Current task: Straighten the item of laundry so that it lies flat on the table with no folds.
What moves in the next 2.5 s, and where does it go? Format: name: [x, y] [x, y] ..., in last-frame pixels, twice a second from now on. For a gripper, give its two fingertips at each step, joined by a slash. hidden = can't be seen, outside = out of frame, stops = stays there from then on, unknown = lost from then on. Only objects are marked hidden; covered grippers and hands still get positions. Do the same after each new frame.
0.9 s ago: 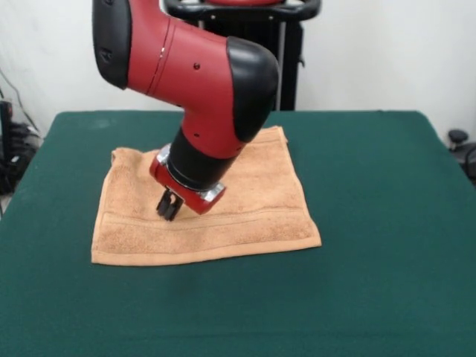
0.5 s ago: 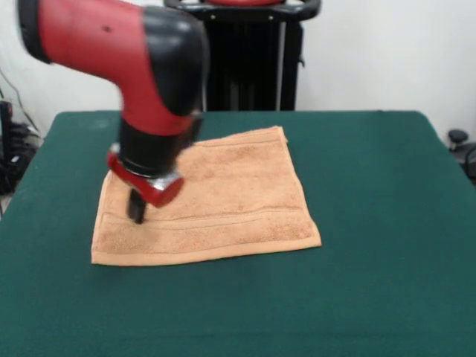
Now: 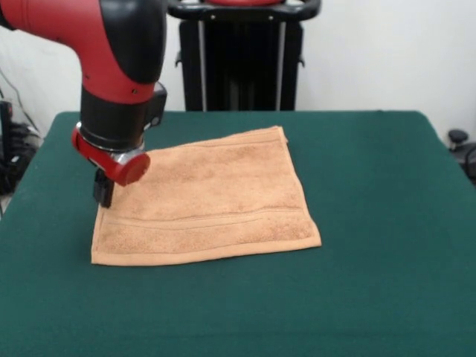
gripper: [102, 206]/[102, 206] [124, 210]/[124, 210] [144, 216]/[144, 216] [159, 231]/[159, 231] stops

